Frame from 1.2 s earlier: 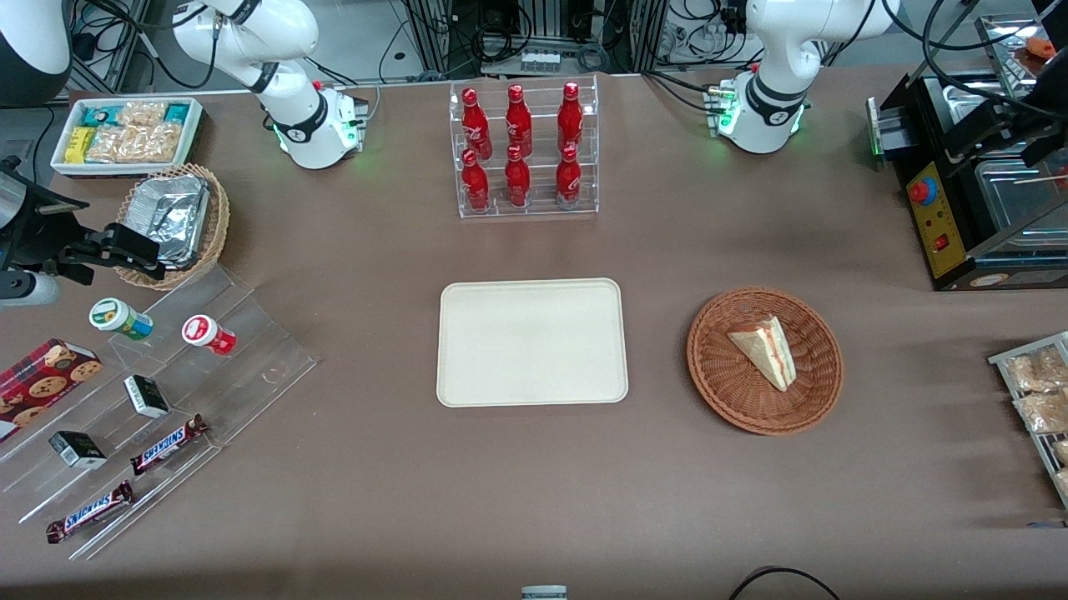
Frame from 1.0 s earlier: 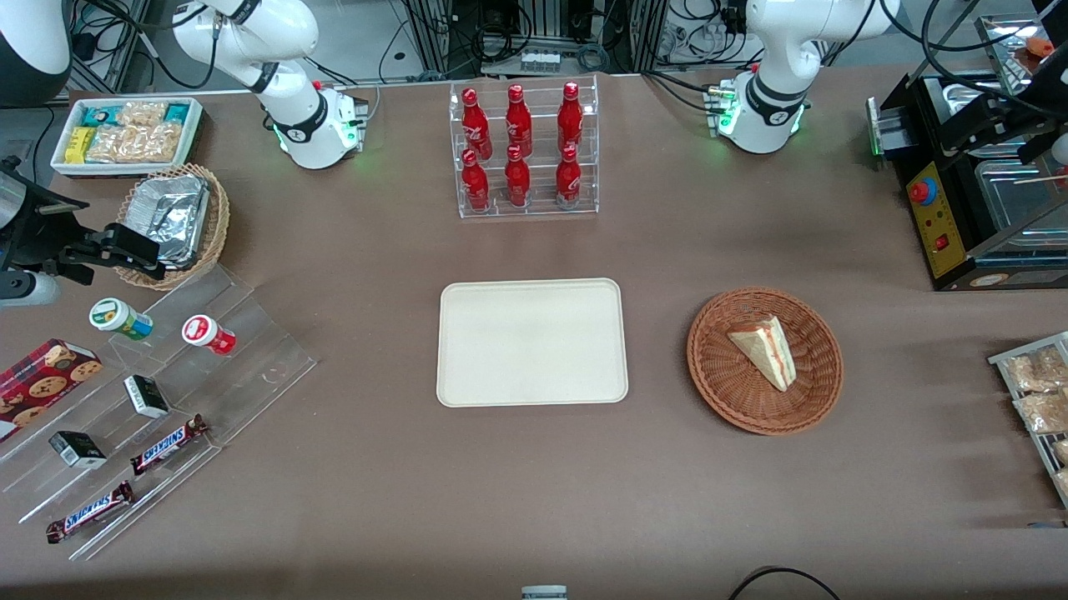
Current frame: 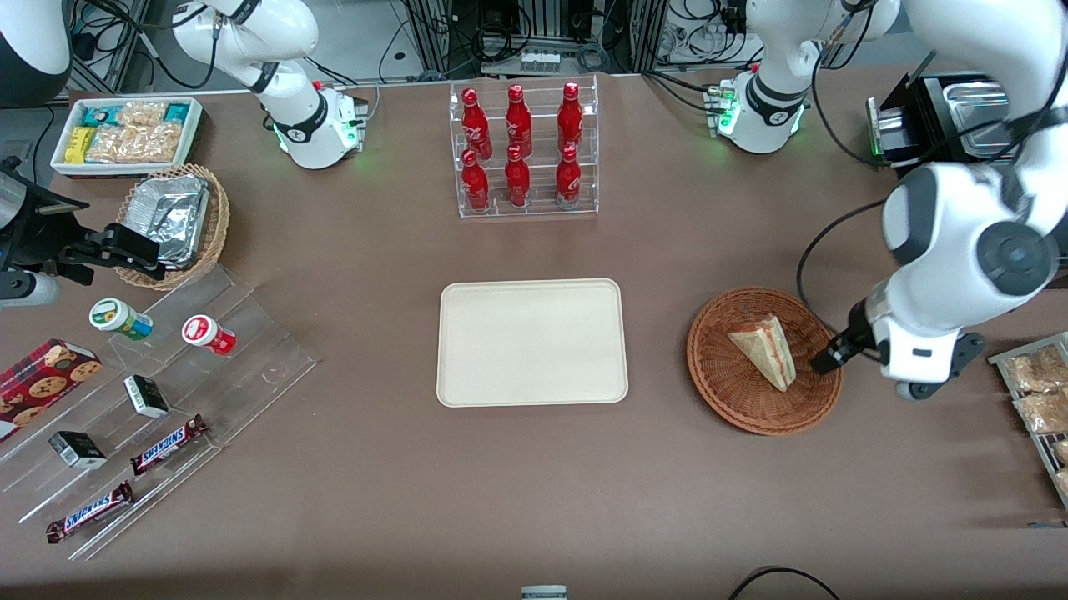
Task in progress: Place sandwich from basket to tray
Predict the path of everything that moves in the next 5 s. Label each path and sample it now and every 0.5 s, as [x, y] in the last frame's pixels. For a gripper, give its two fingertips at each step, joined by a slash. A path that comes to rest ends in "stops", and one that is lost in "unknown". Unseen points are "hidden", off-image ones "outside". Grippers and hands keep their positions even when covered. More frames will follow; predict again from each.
wrapped triangular sandwich: [764, 350] [764, 350] [764, 352] [764, 355] [769, 349] [724, 343] [622, 357] [571, 363] [549, 363] stops
gripper: [814, 364]/[852, 331] [768, 375]/[795, 339] [761, 354]/[789, 319] [752, 350]/[777, 320] [765, 340]/[774, 331] [726, 308]/[733, 304] [607, 317]/[615, 315] [563, 342]/[570, 341] [544, 340]/[551, 338] [542, 340]/[552, 338] [530, 336]/[572, 326]

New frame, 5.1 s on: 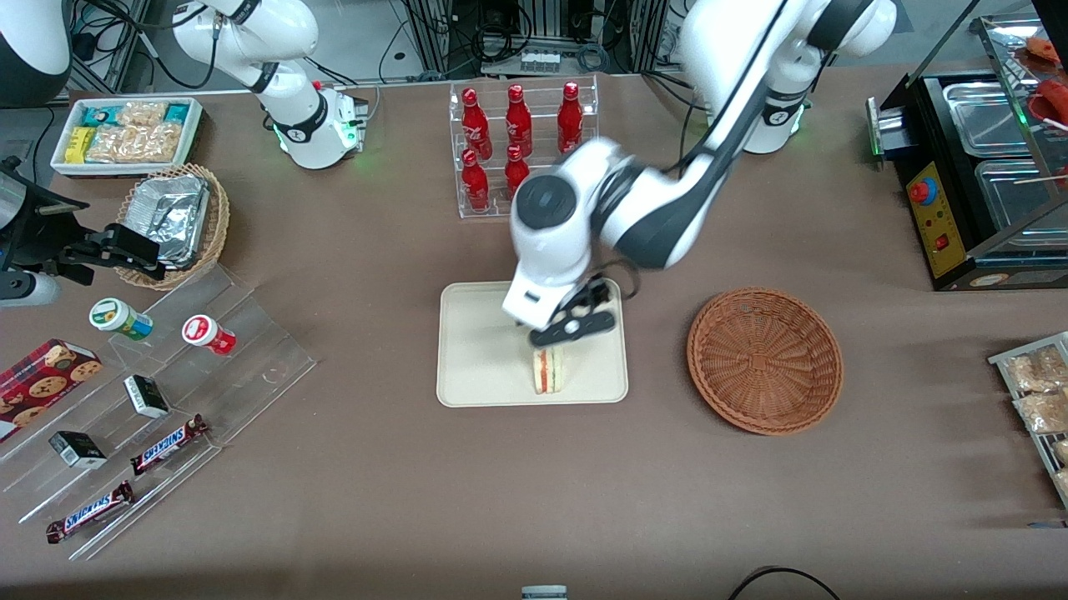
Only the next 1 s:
gripper: [542, 323]/[592, 309] [674, 250]/[736, 224] [825, 197]/[898, 178]

